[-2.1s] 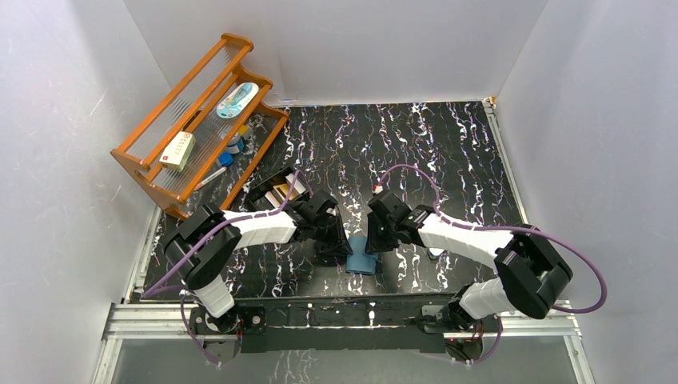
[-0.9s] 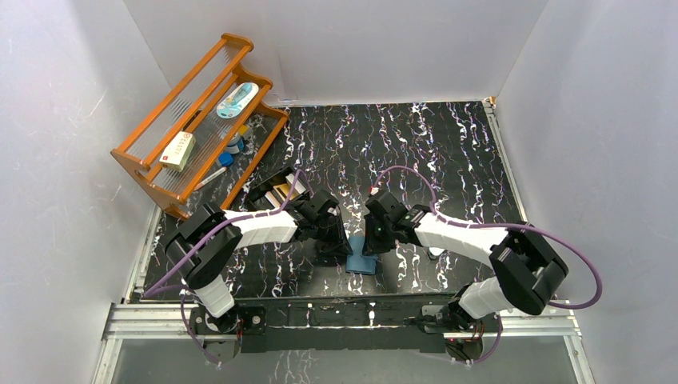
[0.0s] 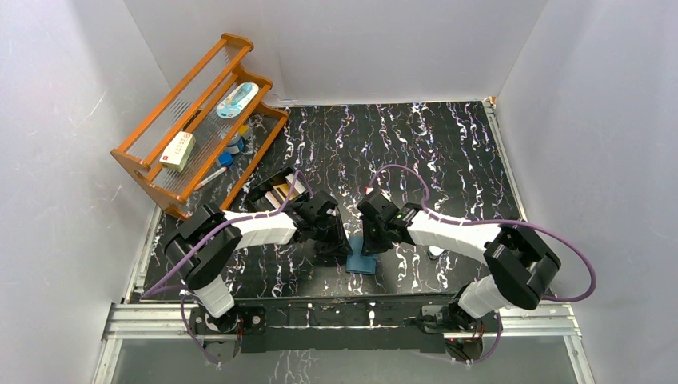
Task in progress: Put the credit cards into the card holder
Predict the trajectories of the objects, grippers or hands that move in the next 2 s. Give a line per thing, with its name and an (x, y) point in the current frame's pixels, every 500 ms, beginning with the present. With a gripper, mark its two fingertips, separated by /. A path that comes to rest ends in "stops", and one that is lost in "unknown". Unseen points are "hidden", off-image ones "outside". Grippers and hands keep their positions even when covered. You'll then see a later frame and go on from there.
robot's left gripper: (349, 254)/(353, 253) (347, 254)/(352, 252) (335, 224)/(345, 221) (294, 191)/(324, 188) (278, 200)/(308, 200)
robot's right gripper: (364, 252)/(365, 252) (364, 252)/(365, 252) (359, 237)/(364, 236) (359, 193)/(387, 192) (369, 196)/(398, 195)

